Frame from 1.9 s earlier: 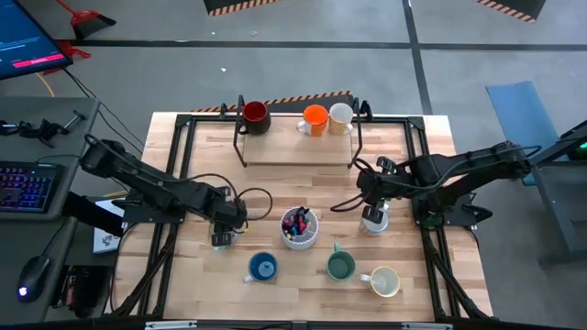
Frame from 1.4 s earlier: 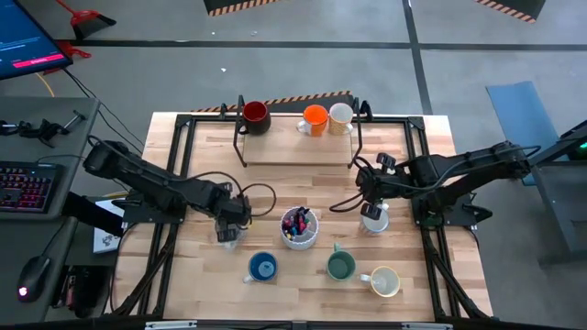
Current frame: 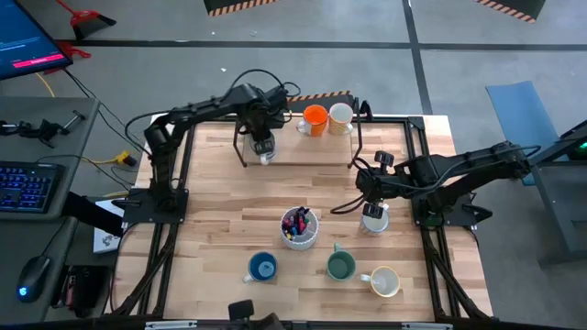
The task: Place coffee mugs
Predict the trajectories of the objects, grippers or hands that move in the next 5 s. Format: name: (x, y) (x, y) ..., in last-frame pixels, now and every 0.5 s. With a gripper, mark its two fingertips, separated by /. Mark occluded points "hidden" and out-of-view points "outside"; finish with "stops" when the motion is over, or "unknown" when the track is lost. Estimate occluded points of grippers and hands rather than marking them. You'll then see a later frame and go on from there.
white mug with red pattern: (374, 219) (374, 219) (374, 219) (374, 219) (374, 219) (374, 219) (374, 219) (373, 219) (367, 214) (347, 195) (328, 175)
robot's left gripper: (262, 138)/(262, 138) (254, 135)/(254, 135) (252, 135)/(253, 138) (248, 129)/(250, 134) (243, 133)/(245, 139) (224, 144)/(225, 150) (218, 148)/(219, 154) (218, 148)/(219, 154) (217, 148)/(218, 154) (212, 151)/(213, 157) (212, 151)/(212, 157)
robot's right gripper: (360, 187)/(361, 181) (360, 188)/(361, 181) (360, 188)/(361, 181) (361, 190)/(362, 184) (363, 195)/(365, 188) (377, 205)/(378, 199) (379, 214)/(381, 208) (377, 209)/(377, 203) (373, 211)/(374, 205) (370, 213)/(370, 211) (356, 189)/(356, 189)

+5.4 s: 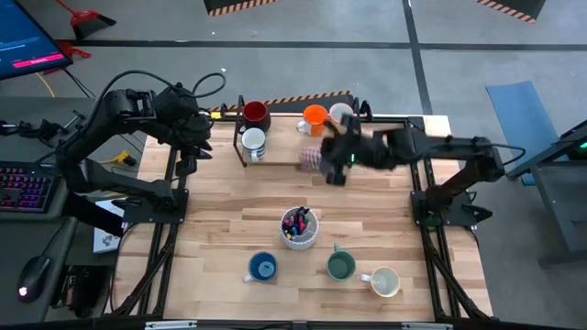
white mug with red pattern: (313, 159) (298, 141) (284, 123) (293, 130) (310, 144) (323, 146) (337, 146) stops
robot's left gripper: (210, 150)/(210, 157) (209, 150)/(210, 157) (209, 164)/(209, 170) (208, 170)/(208, 176) stops
robot's right gripper: (322, 146)/(322, 145) (298, 105)/(298, 105) (283, 108)/(283, 108) (288, 119)/(288, 119) (308, 138)/(308, 138) (323, 145)/(323, 145) (334, 139)/(334, 139) (337, 141)/(337, 141) (335, 138)/(336, 136) (337, 137)/(337, 133) (335, 126)/(336, 122)

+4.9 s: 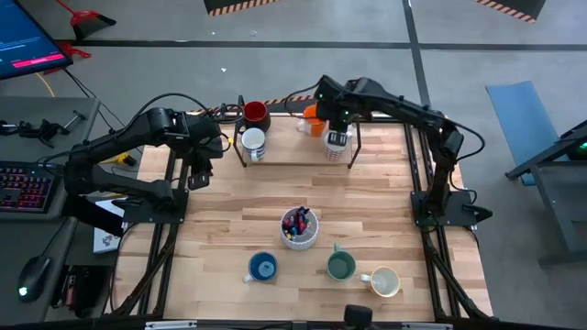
robot's left gripper: (211, 169)/(211, 175) (210, 169)/(211, 175) (199, 172)/(200, 177) (192, 183)/(193, 187) (210, 190)/(210, 194) stops
robot's right gripper: (334, 126)/(335, 122) (334, 150)/(335, 147) (361, 187)/(361, 183) (371, 206)/(371, 203) (364, 215)/(365, 213) (350, 234)/(350, 231) (343, 250)/(343, 247) (338, 249)/(336, 239) (340, 255)/(337, 244) (338, 258)/(336, 249) (336, 255)/(336, 252)

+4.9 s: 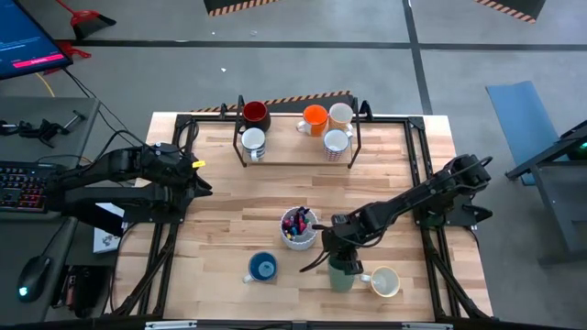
green mug: (341, 274) (336, 250) (337, 232) (337, 223) (327, 206) (317, 189) (308, 173) (299, 162) (283, 184) (266, 212) (264, 211)
robot's right gripper: (337, 257)/(336, 252) (332, 237)/(332, 237) (338, 222)/(338, 222) (335, 211)/(335, 211) (328, 192)/(328, 192) (315, 176)/(315, 176) (307, 160)/(307, 160) (299, 147)/(299, 147) (296, 147)/(296, 147) stops

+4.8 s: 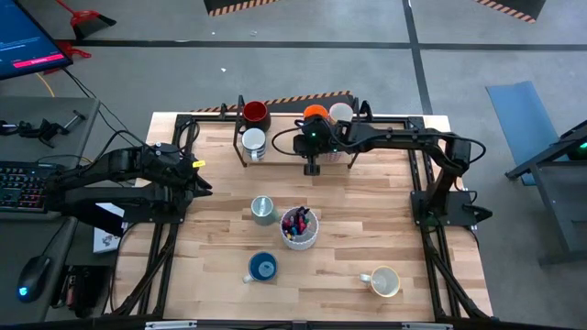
cream mug with yellow rim: (383, 281) (383, 281) (383, 281) (383, 281) (383, 281) (383, 281) hidden hidden hidden hidden (316, 164)
robot's right gripper: (295, 150)/(295, 150) (295, 151)/(295, 151) (313, 176)/(313, 176) (372, 211)/(372, 211) (382, 245)/(383, 241) (388, 264)/(390, 249) (381, 279)/(383, 263) (379, 279)/(379, 264) (369, 258)/(370, 258) (365, 215)/(365, 215) (332, 165)/(332, 165)

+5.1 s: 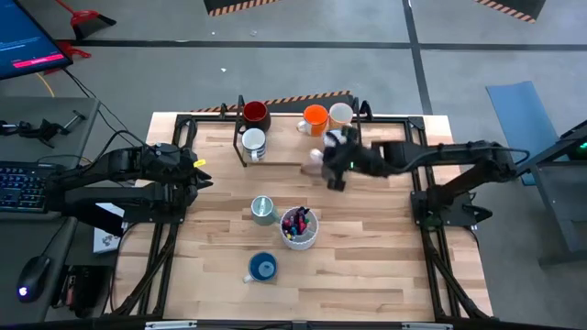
cream mug with yellow rim: (316, 164) (296, 134) (291, 126) (298, 135) (307, 140) stops
robot's right gripper: (324, 155)/(324, 155) (303, 122)/(303, 122) (293, 113)/(293, 113) (297, 128)/(297, 128) (305, 135)/(305, 135) (308, 136)/(308, 136) (309, 136)/(309, 135) (309, 136)/(309, 135) (308, 137)/(308, 133) (308, 132)/(309, 128) (305, 130)/(305, 126)

